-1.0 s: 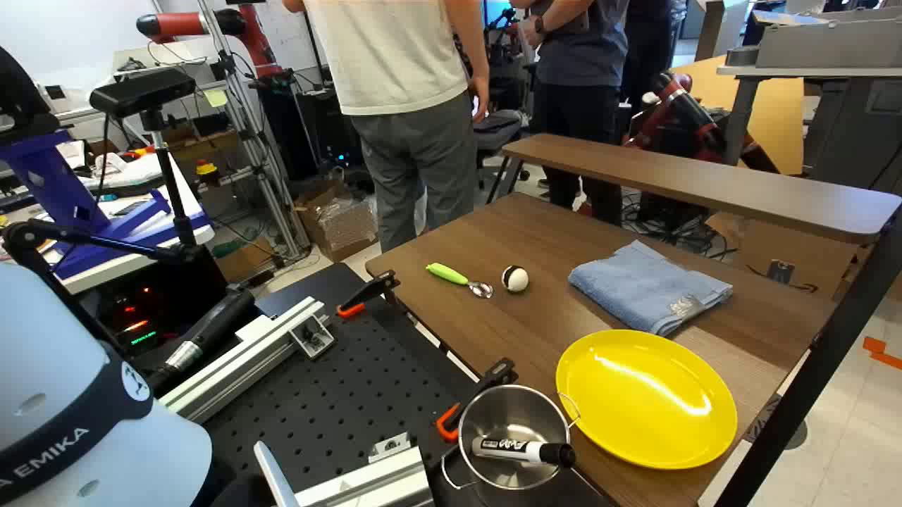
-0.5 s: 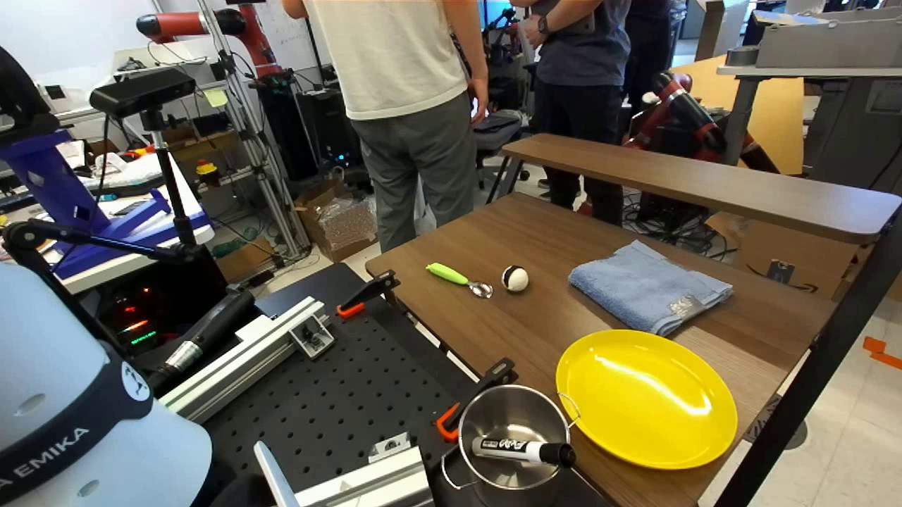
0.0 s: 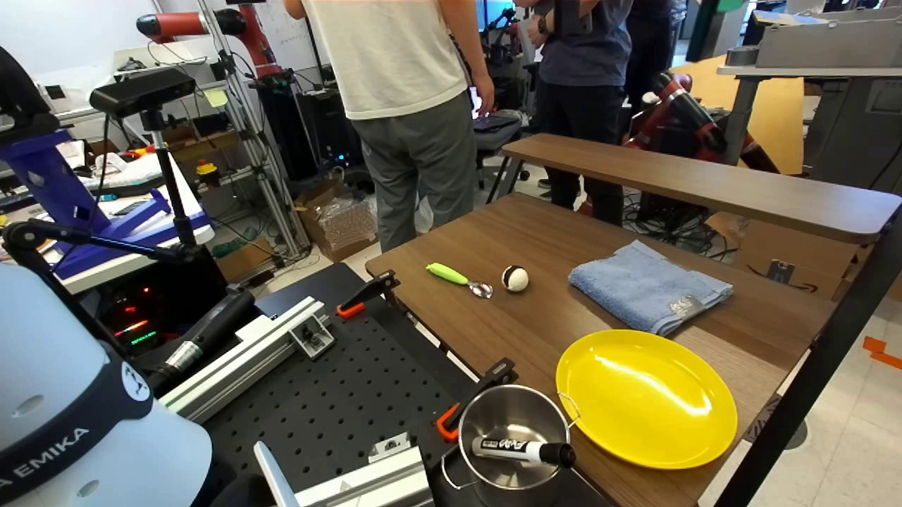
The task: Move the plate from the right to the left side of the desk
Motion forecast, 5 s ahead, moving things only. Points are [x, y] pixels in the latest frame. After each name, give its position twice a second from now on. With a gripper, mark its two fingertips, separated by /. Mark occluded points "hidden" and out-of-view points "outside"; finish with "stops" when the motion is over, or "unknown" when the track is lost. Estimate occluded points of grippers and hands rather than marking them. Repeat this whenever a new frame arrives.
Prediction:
yellow plate: [645, 399] [645, 399] [645, 399] [645, 399] [645, 399] [645, 399] [645, 399] [645, 399] [651, 390] [667, 386] [674, 352]
gripper: [701, 56]/[575, 37] [777, 189]/[660, 144] [831, 302]/[717, 240] [848, 383]/[741, 316] [852, 435]/[743, 369] [857, 456]/[739, 405] [809, 438]/[705, 399] [764, 424]/[700, 402] [736, 416]/[726, 413] [753, 405]/[749, 404] [764, 362]/[760, 361]

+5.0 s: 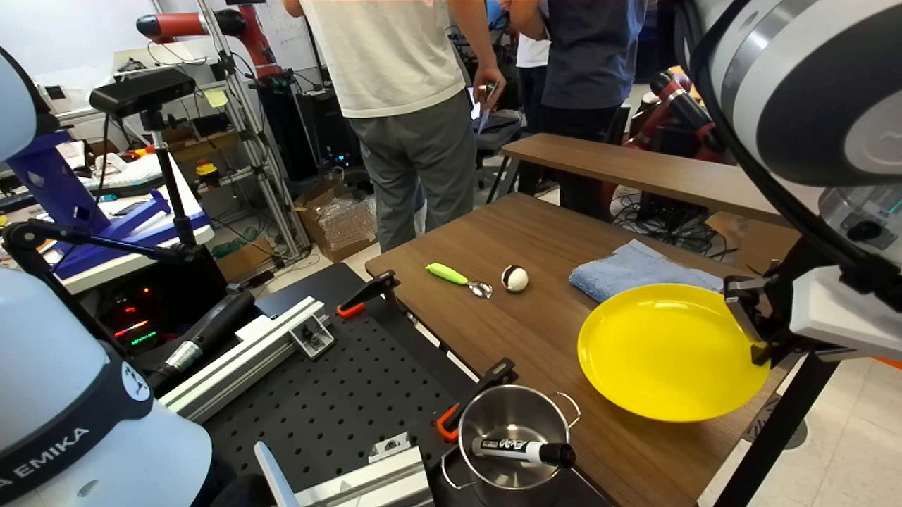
yellow plate: [674, 352] [620, 272] [540, 213] [506, 194] [496, 193] [502, 206] [509, 223] [513, 231] stops
gripper: [764, 362]/[760, 361] [703, 277]/[700, 276] [606, 215]/[603, 214] [554, 194]/[552, 193] [546, 194]/[544, 194] [550, 212]/[548, 211] [559, 234]/[558, 233] [554, 238]/[552, 237] [553, 233]/[552, 233] [564, 241]/[549, 235] [577, 240]/[541, 227]

